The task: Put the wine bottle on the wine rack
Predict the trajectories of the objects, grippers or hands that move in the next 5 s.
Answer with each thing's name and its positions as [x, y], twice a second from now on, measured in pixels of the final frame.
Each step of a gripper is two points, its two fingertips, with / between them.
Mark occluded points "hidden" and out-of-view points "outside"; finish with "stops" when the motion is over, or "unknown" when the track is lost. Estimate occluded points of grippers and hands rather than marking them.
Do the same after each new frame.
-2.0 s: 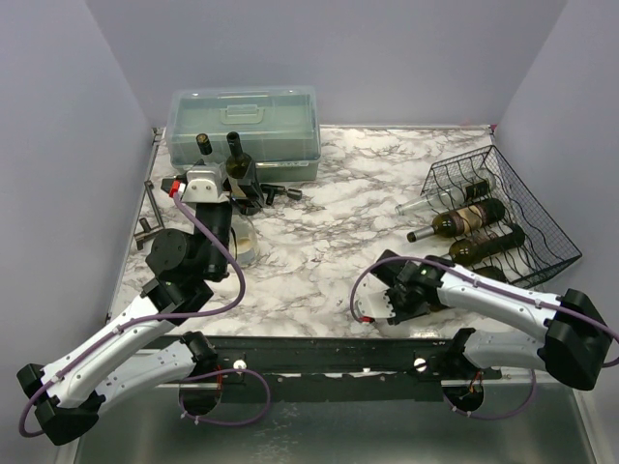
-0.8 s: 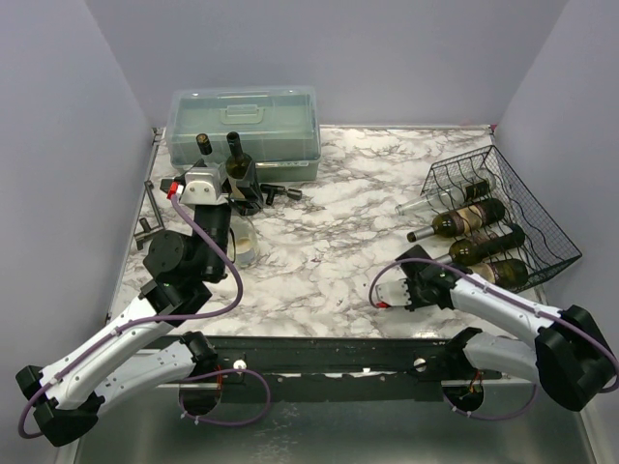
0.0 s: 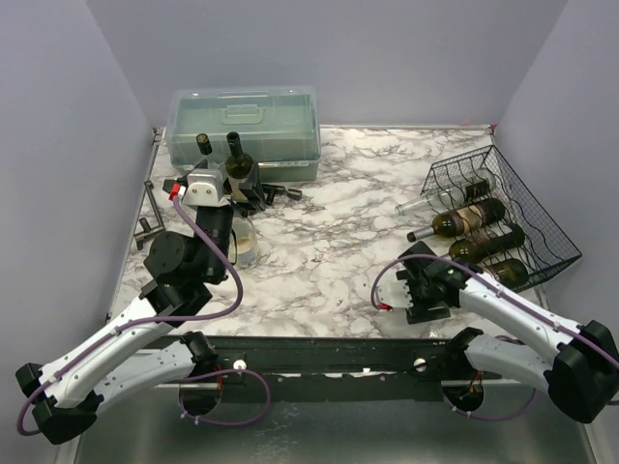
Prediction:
dark wine bottle with tan label: [483, 283] [483, 284] [483, 284] [486, 280] [498, 275] stops
robot's left gripper: [208, 160]/[255, 162] [215, 159]/[262, 165] [215, 160]/[262, 166] [217, 162]/[264, 168] [218, 162]/[265, 169] [219, 162]/[266, 170] [220, 163]/[267, 171] [221, 163]/[268, 171] [225, 163]/[271, 172] [228, 165]/[275, 175] [229, 165]/[275, 176]
robot's right gripper: [434, 309]/[426, 280] [410, 314]/[403, 285] [405, 311]/[397, 285] [411, 304]/[405, 280] [428, 300]/[424, 277] [438, 293]/[438, 270] [448, 286]/[452, 263] [421, 252]/[438, 226] [440, 215]/[475, 214] [459, 223]/[476, 227] [465, 225]/[471, 226]

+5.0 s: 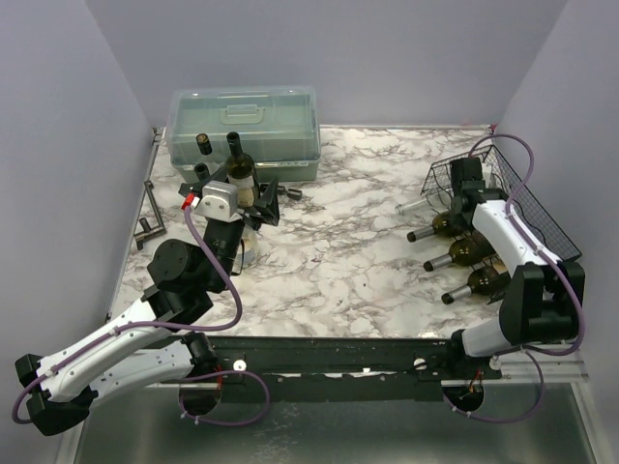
dark wine bottle with tan label: [499, 276] [486, 276] [461, 279] [455, 282] stops
black wire wine rack: [501, 218] [493, 221] [481, 228] stops
green wine bottle with brown label: [461, 220] [455, 218] [446, 220] stops
green wine bottle with dark label: [480, 247] [470, 246] [454, 248] [448, 250] stops
wide clear glass bottle: [238, 235] [238, 235] [238, 235] [238, 235] [238, 235] [238, 235] [238, 235] [238, 235] [238, 235] [269, 233] [309, 217]
robot's left gripper: [229, 165]/[275, 176] [232, 165]/[278, 177] [233, 165]/[279, 177] [236, 165]/[282, 177] [238, 133]/[289, 143] [237, 85]/[295, 95] [229, 109]/[283, 121] [208, 118]/[264, 127] [201, 121]/[256, 129] [207, 126]/[261, 135] [204, 128]/[257, 135]
robot's right gripper: [465, 225]/[471, 226] [456, 223]/[461, 224] [441, 224]/[446, 225] [423, 214]/[440, 220] [386, 182]/[408, 185] [283, 203]/[301, 191] [237, 209]/[256, 194] [217, 213]/[237, 197] [217, 210]/[228, 202] [240, 206]/[249, 200] [301, 182]/[311, 179]

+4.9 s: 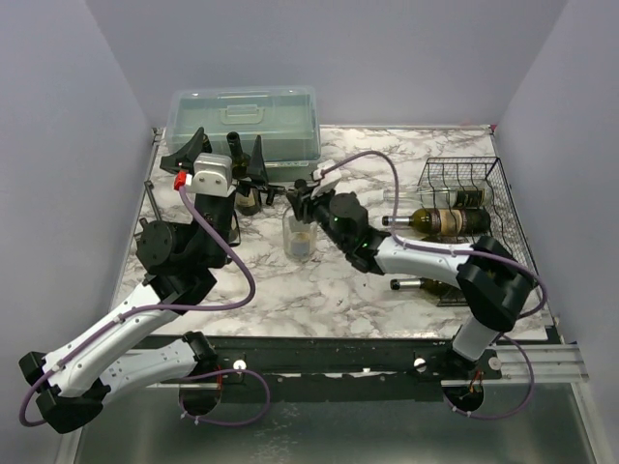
wide clear glass bottle: [300, 225] [348, 180] [414, 155] [455, 144] [470, 151] [468, 160] [466, 166] stops
robot's left gripper: [204, 127]/[257, 134] [205, 130]/[256, 136] [205, 132]/[257, 138] [202, 139]/[251, 144] [212, 139]/[260, 145] [207, 139]/[256, 144] [207, 139]/[255, 145] stops
robot's right gripper: [289, 191]/[298, 187] [348, 137]/[359, 135] [402, 104]/[415, 99] [413, 115]/[421, 107] [428, 135]/[434, 125] [429, 154]/[433, 144] [430, 165]/[432, 156] [427, 173]/[428, 164] [426, 174]/[427, 162] [421, 182]/[423, 158] [408, 182]/[411, 151]

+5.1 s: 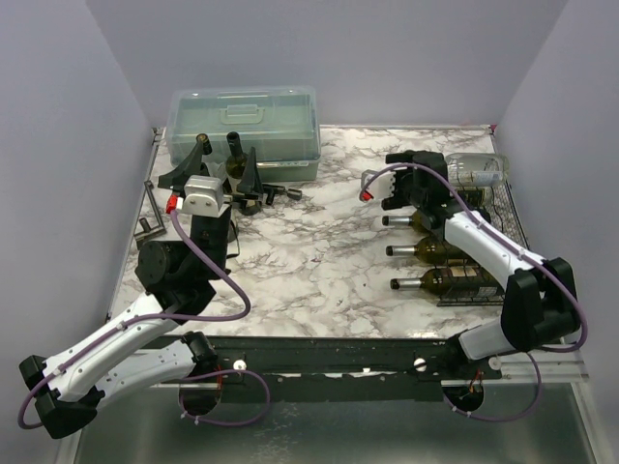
dark wine bottle with white label: [243, 179] [243, 179] [243, 179] [243, 179] [243, 179] [243, 179] [253, 186] [277, 193] [299, 193] [340, 182] [402, 172]
robot's left gripper: [203, 141]/[251, 146] [203, 139]/[251, 144] [200, 137]/[247, 141] [181, 130]/[230, 129] [173, 131]/[225, 129] [172, 132]/[224, 129] [174, 132]/[226, 129] [180, 131]/[231, 131] [183, 132]/[234, 132] [186, 133]/[237, 134] [189, 134]/[240, 136]
robot's right gripper: [402, 183]/[406, 152] [335, 184]/[354, 153] [275, 173]/[298, 157] [239, 151]/[263, 135] [213, 155]/[239, 139] [222, 153]/[236, 146] [234, 157]/[242, 152] [261, 173]/[268, 166] [281, 171]/[289, 164] [318, 155]/[327, 147] [372, 152]/[382, 145]

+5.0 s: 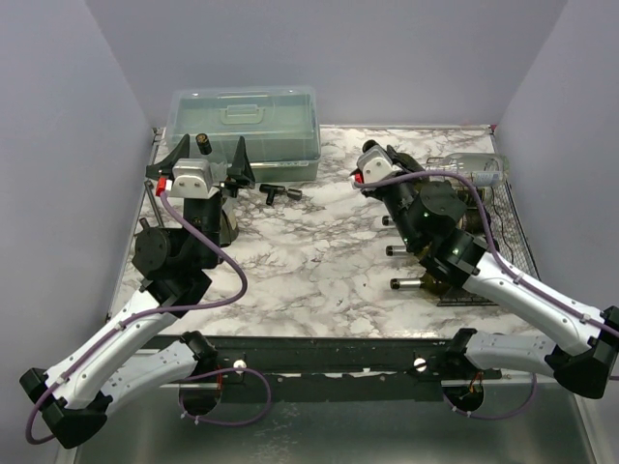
dark wine bottle with white label: [406, 171] [448, 190] [465, 194] [468, 198] [463, 202] stops
robot's left gripper: [189, 134]/[240, 136] [187, 135]/[238, 137] [185, 137]/[237, 139] [185, 139]/[236, 143] [182, 140]/[233, 143] [178, 141]/[229, 144] [175, 142]/[226, 145] [178, 141]/[229, 144] [186, 139]/[236, 143] [175, 141]/[226, 143] [162, 143]/[213, 144]
robot's right gripper: [375, 153]/[385, 145] [417, 166]/[423, 159] [421, 174]/[424, 166] [418, 196]/[419, 187] [417, 198]/[418, 189] [418, 197]/[418, 189] [416, 206]/[419, 184] [389, 216]/[393, 189] [331, 235]/[343, 201] [260, 217]/[278, 188] [219, 195]/[236, 166]

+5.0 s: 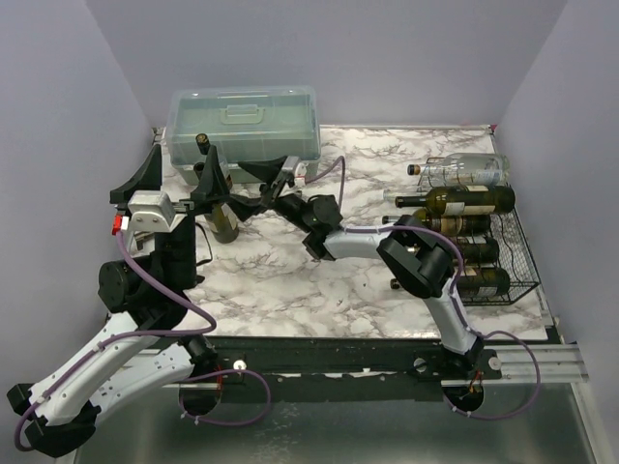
olive wine bottle with cream label: [217, 207] [217, 207] [219, 208] [234, 216] [276, 236] [318, 234] [344, 226] [380, 210] [430, 206] [464, 219] [469, 227]
robot's left gripper: [162, 143]/[213, 144] [163, 143]/[214, 144] [174, 143]/[224, 145] [215, 134]/[264, 142] [259, 123]/[307, 130] [272, 110]/[320, 113] [241, 120]/[291, 125] [219, 139]/[269, 145] [208, 149]/[257, 152] [216, 154]/[265, 160] [218, 156]/[267, 164]
robot's right gripper: [218, 195]/[235, 165] [195, 196]/[214, 169] [185, 184]/[198, 167] [207, 191]/[214, 183] [256, 205]/[263, 198] [303, 201]/[311, 194] [320, 202]/[328, 194] [337, 174]/[346, 164] [369, 207]/[369, 196] [407, 230]/[407, 220] [421, 239]/[420, 229]

